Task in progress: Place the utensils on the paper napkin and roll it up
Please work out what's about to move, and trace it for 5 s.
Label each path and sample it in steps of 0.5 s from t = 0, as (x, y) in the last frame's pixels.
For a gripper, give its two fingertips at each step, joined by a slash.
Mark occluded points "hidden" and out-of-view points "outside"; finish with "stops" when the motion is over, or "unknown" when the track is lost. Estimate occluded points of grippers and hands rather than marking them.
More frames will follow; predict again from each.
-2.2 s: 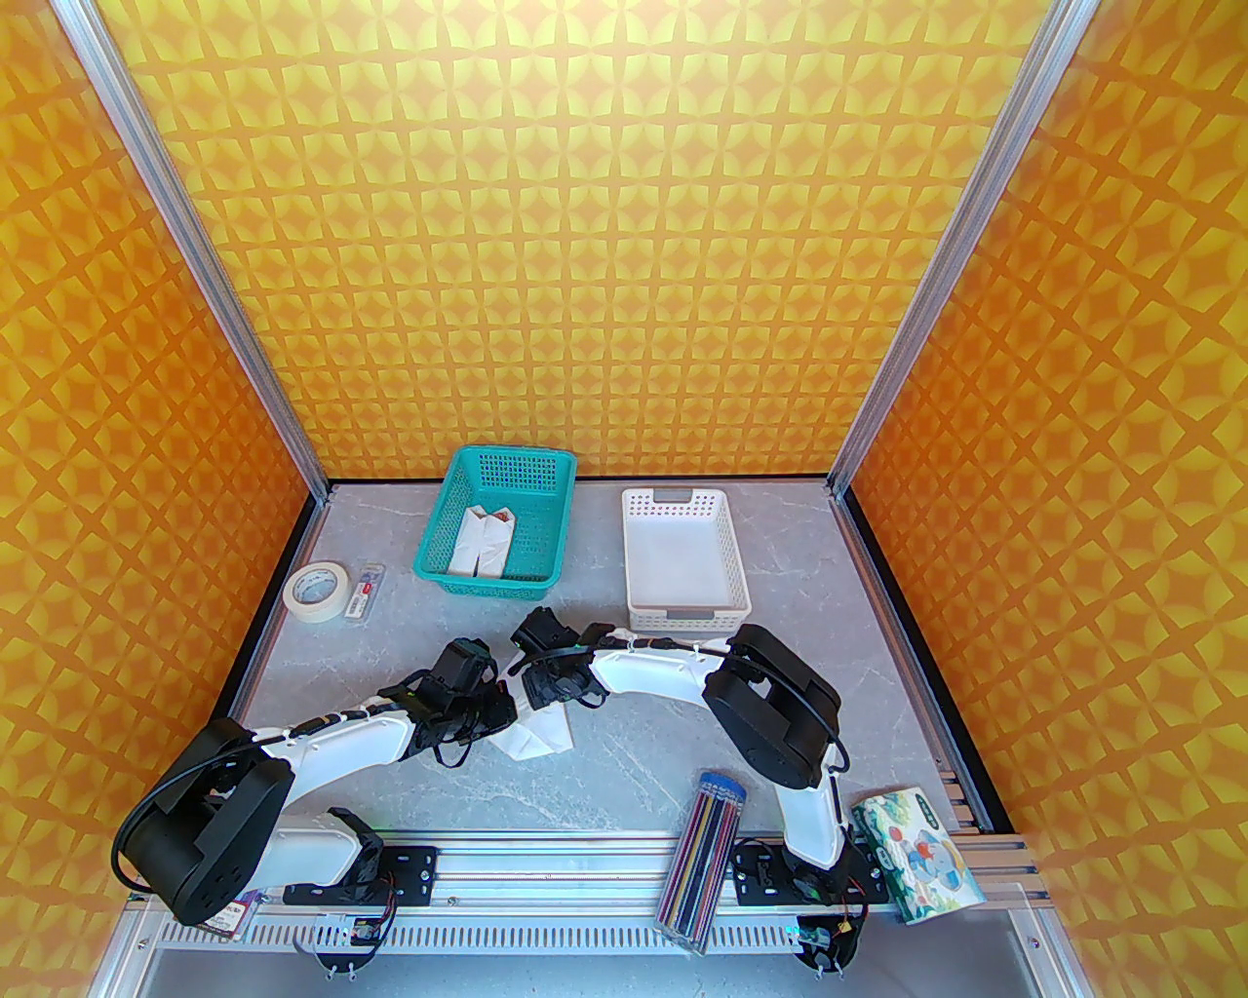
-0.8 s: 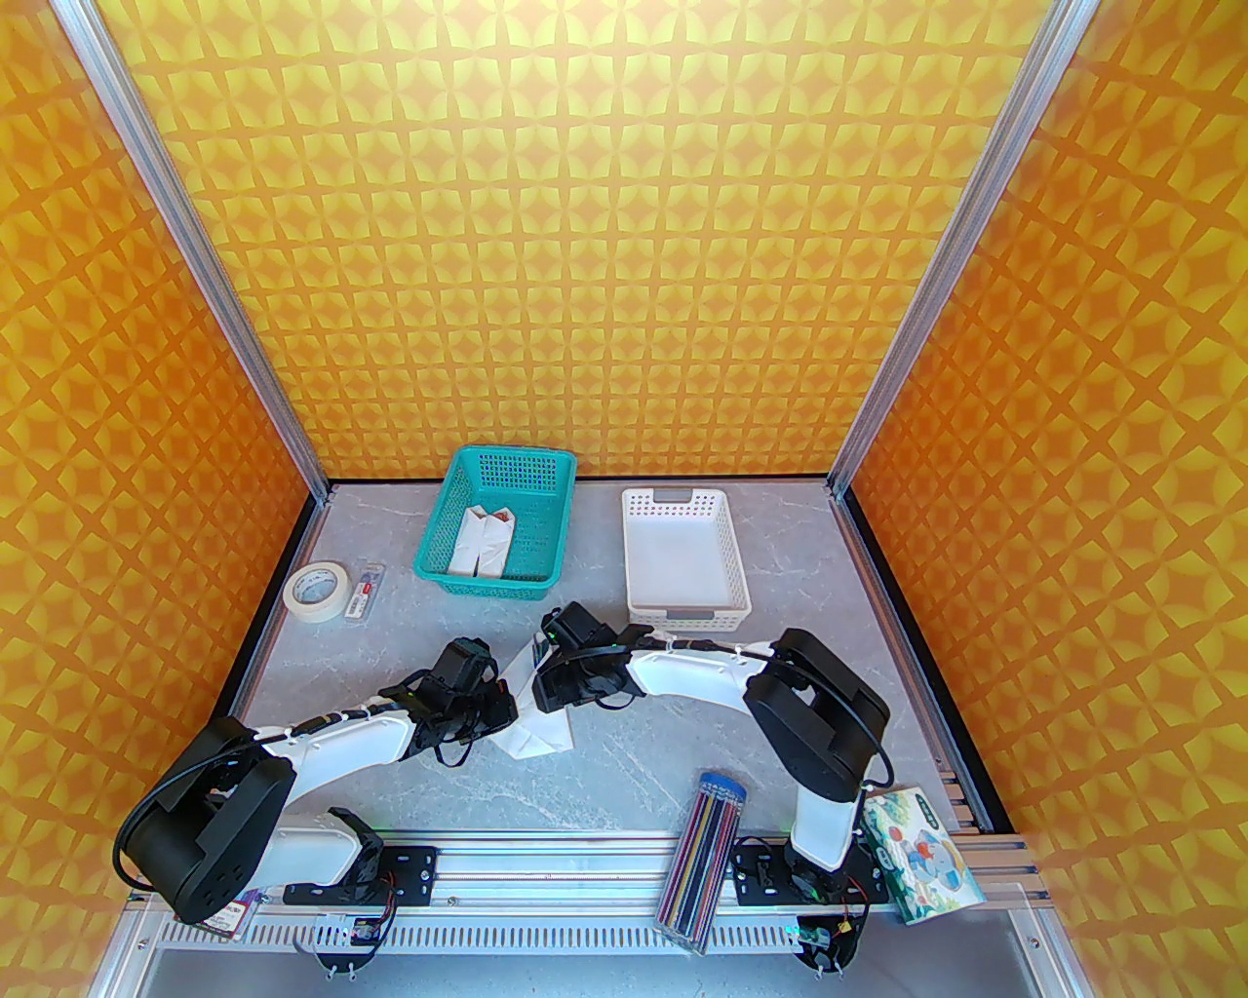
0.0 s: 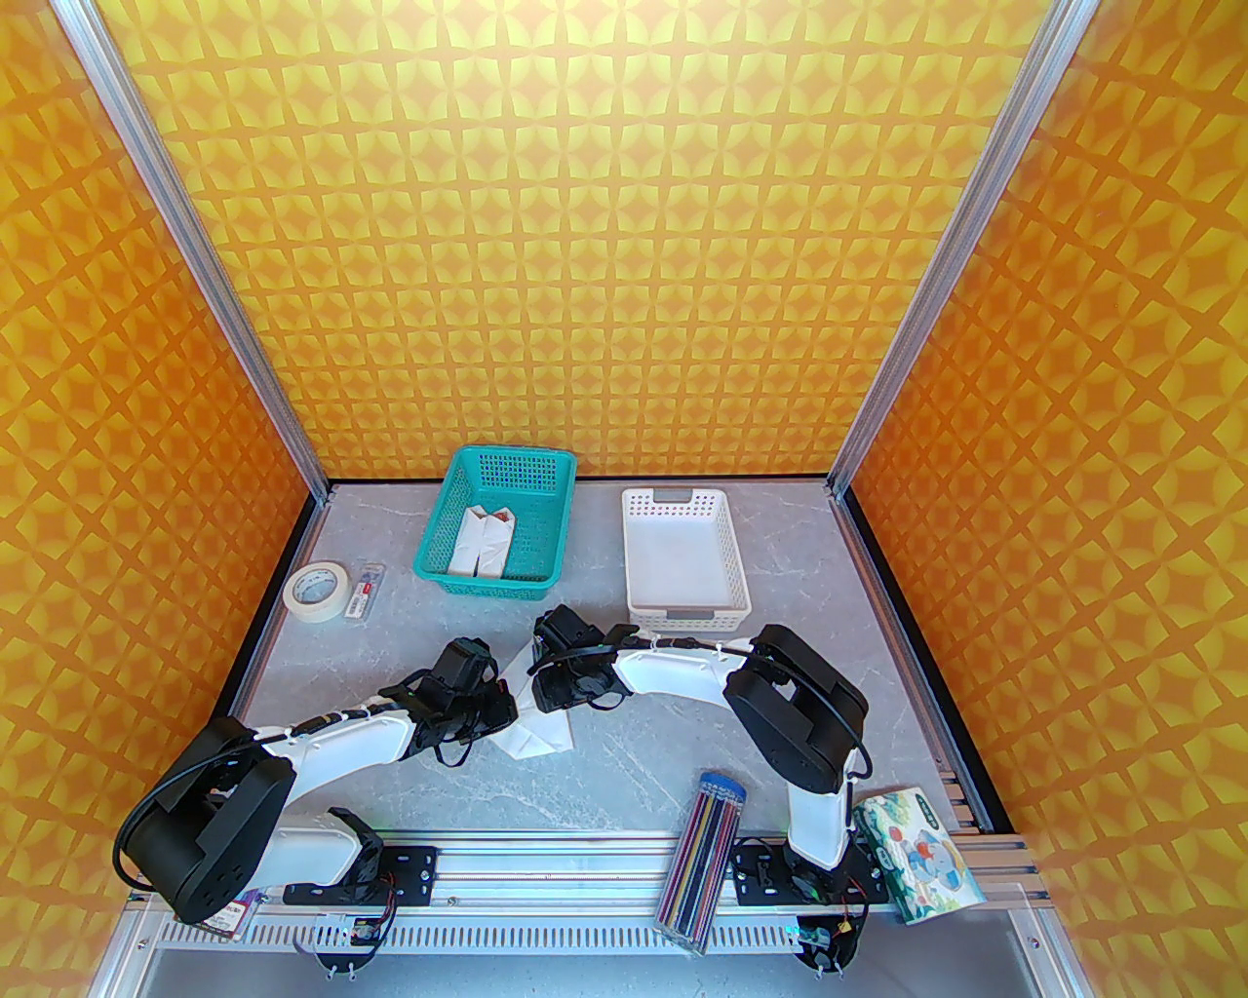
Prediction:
left gripper: (517, 715)/(515, 711) (513, 715)/(511, 711) (486, 706)/(484, 706) (481, 708)/(478, 712) (479, 705)/(478, 715) (481, 694)/(486, 711) (498, 690)/(503, 708) (512, 691)/(515, 707) (520, 691)/(521, 706) stops
right gripper: (534, 692)/(540, 700) (534, 692)/(540, 698) (534, 692)/(540, 698) (534, 692)/(540, 698) (534, 692)/(540, 698) (534, 692)/(540, 698) (534, 691)/(540, 698) (533, 689)/(539, 697) (531, 689)/(537, 696) (542, 698)/(547, 706) (571, 723)/(575, 733)

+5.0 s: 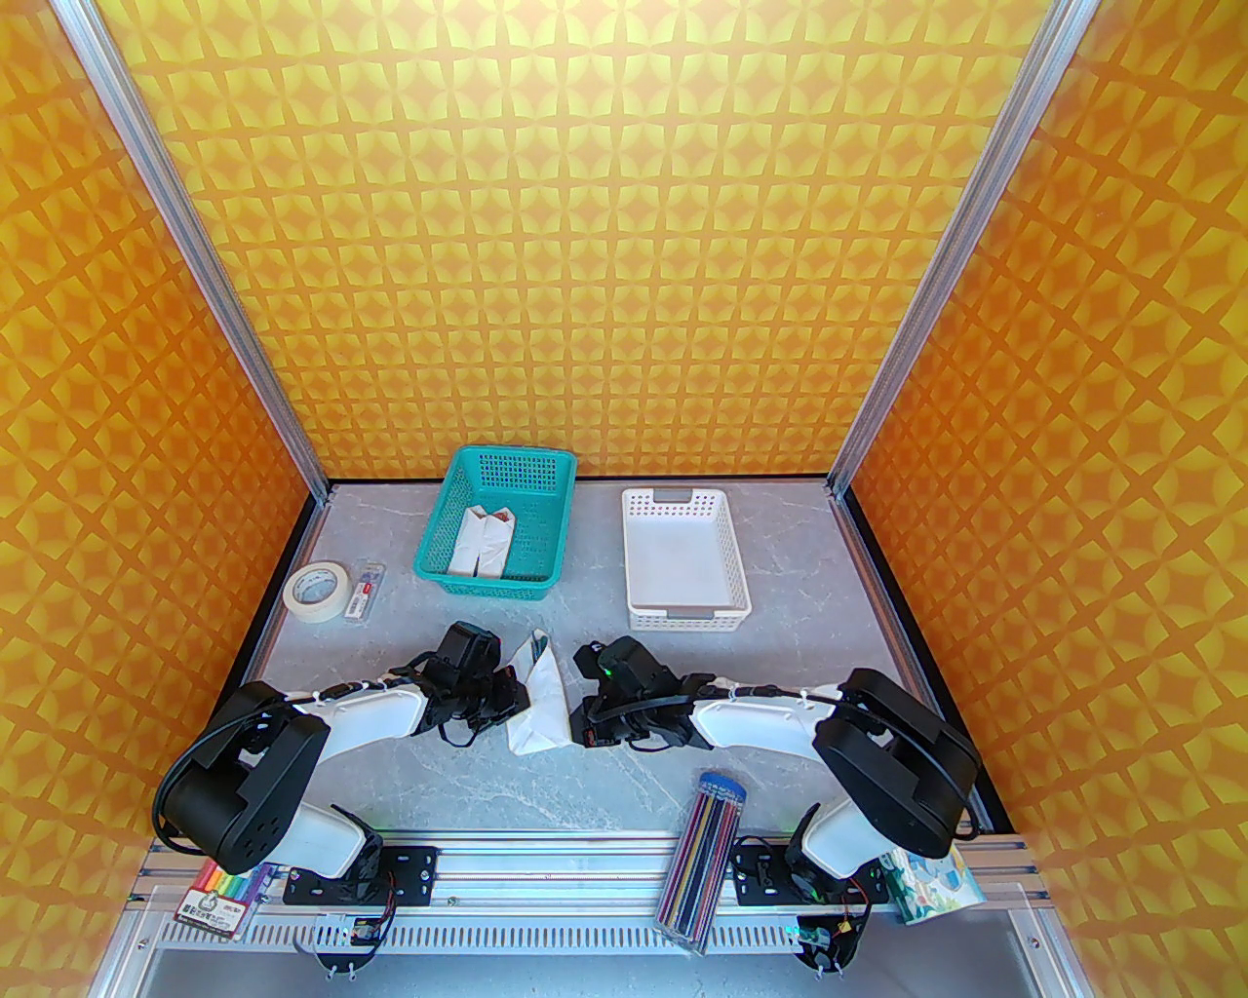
left gripper: (527, 692)/(525, 706) (525, 692)/(524, 706) (523, 692)/(523, 707) (520, 690)/(521, 706) (522, 683)/(524, 699) (540, 676)/(540, 692) (557, 667)/(556, 683) (568, 662)/(566, 677) stops

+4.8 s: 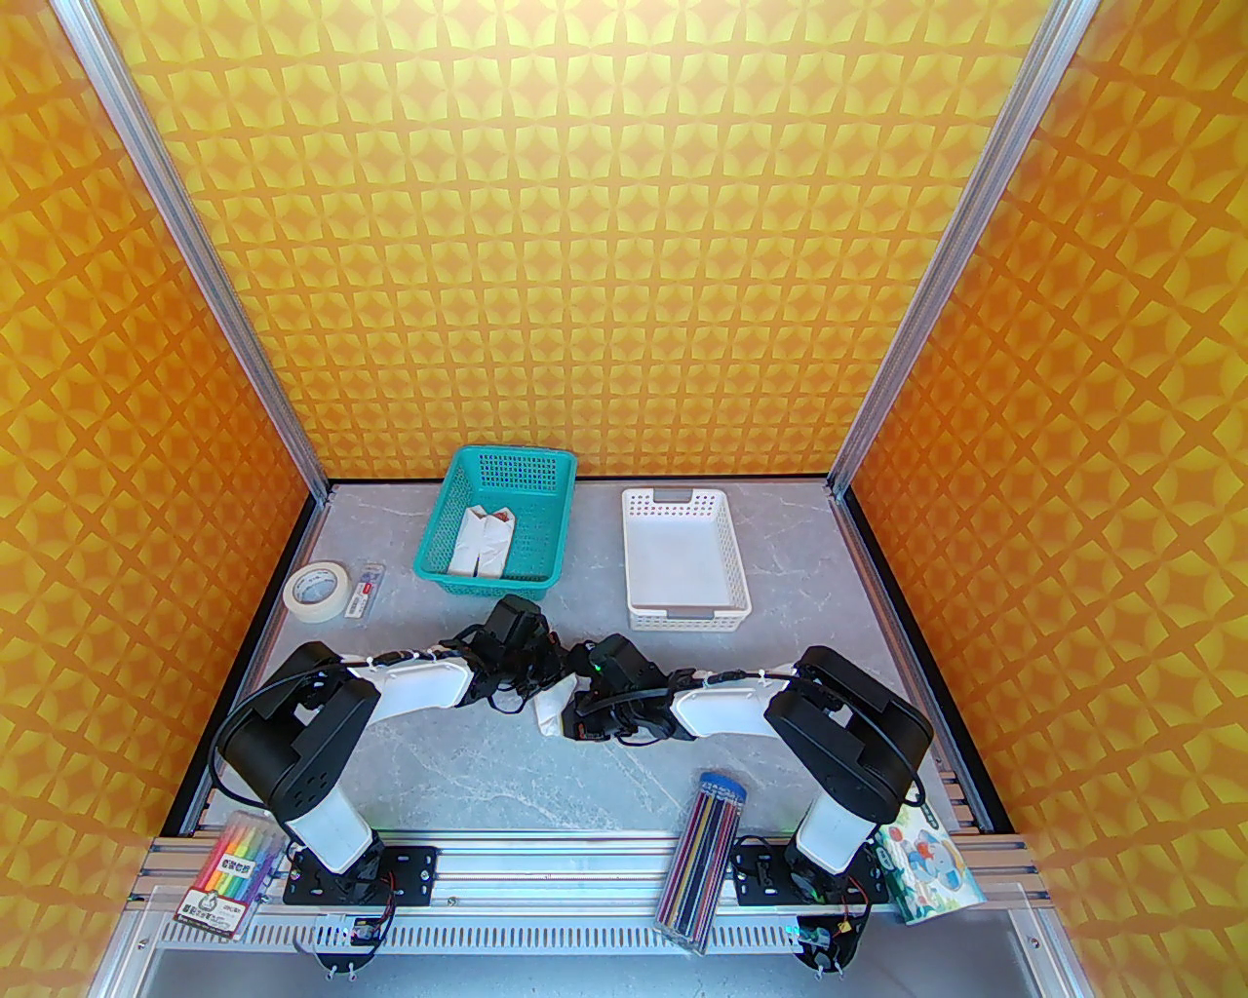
left gripper: (573, 661)/(567, 674) (578, 663)/(573, 674) (582, 665)/(578, 674) (585, 667)/(581, 674) (585, 668)/(581, 674) (585, 668)/(581, 674) (585, 669)/(581, 675) (587, 645)/(585, 659) (557, 633)/(558, 651) (539, 643)/(541, 660) (545, 655)/(546, 673)

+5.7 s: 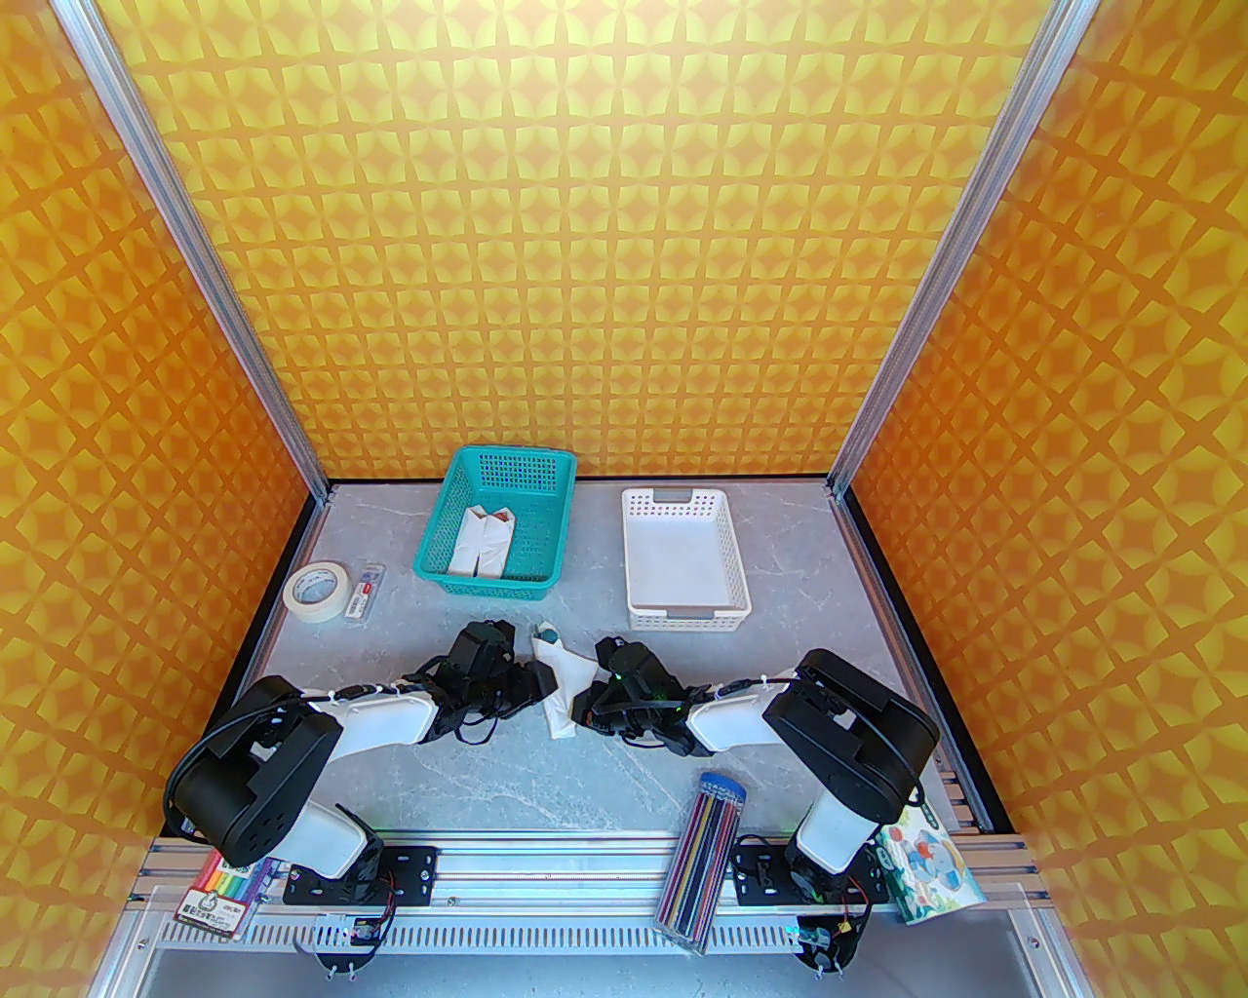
white paper napkin: (564, 682) (564, 682) (565, 682) (566, 682) (572, 681) (580, 682) (581, 685) (564, 667) (551, 618) (550, 588) (551, 587)
teal utensils: (558, 676) (558, 677) (559, 678) (560, 678) (566, 677) (574, 676) (575, 681) (558, 660) (546, 610) (546, 581) (547, 580)
left gripper: (552, 672)/(552, 690) (554, 672)/(554, 689) (556, 672)/(556, 689) (561, 672)/(560, 687) (568, 676)/(566, 685) (570, 683)/(568, 686) (568, 689)/(566, 691) (550, 673)/(548, 676) (540, 631)/(538, 635) (540, 606)/(538, 610) (541, 605)/(539, 609)
right gripper: (571, 708)/(573, 713) (574, 708)/(576, 714) (576, 708)/(578, 715) (577, 708)/(579, 715) (577, 708)/(579, 715) (583, 708)/(585, 716) (596, 708)/(598, 719) (617, 689)/(622, 696) (603, 658)/(614, 653) (566, 628)/(585, 611) (550, 616)/(571, 603)

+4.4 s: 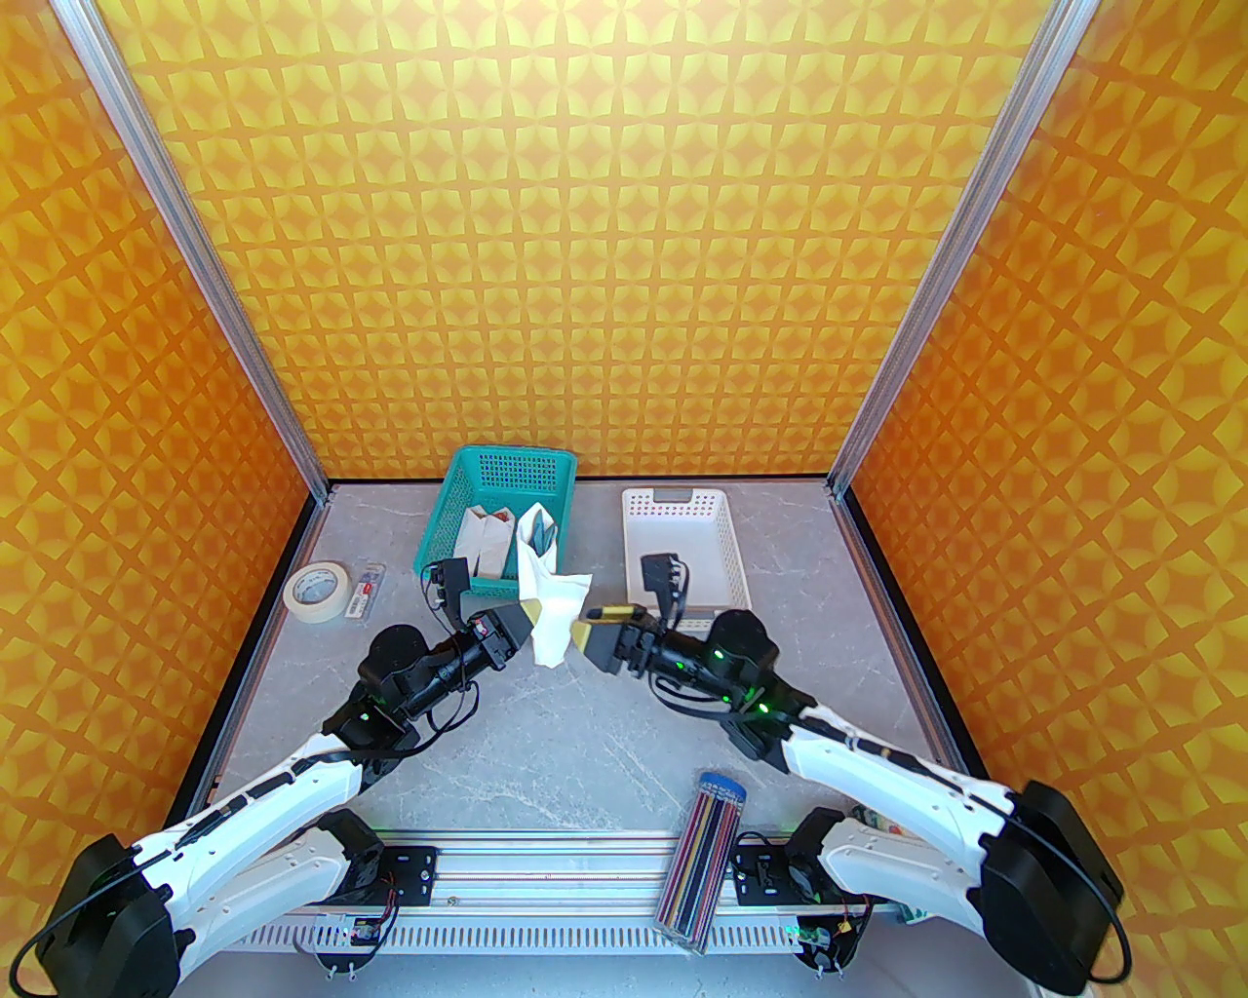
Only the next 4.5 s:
white paper napkin: (550, 589) (550, 587) (553, 586) (564, 579) (586, 570) (581, 567) (573, 574) stops
teal utensils: (546, 581) (546, 580) (549, 578) (559, 573) (580, 564) (571, 563) (564, 572) stops
left gripper: (540, 606)/(538, 610) (541, 606)/(539, 610) (543, 604)/(541, 608) (545, 601)/(542, 605) (538, 598)/(528, 592) (555, 602)/(543, 589) (562, 598)/(555, 591) stops
right gripper: (571, 632)/(589, 614) (551, 617)/(573, 603) (550, 613)/(563, 604) (561, 605)/(567, 602) (582, 595)/(588, 593) (578, 596)/(583, 594) (571, 605)/(577, 601) (570, 609)/(579, 604) (579, 619)/(599, 603) (600, 612)/(623, 585)

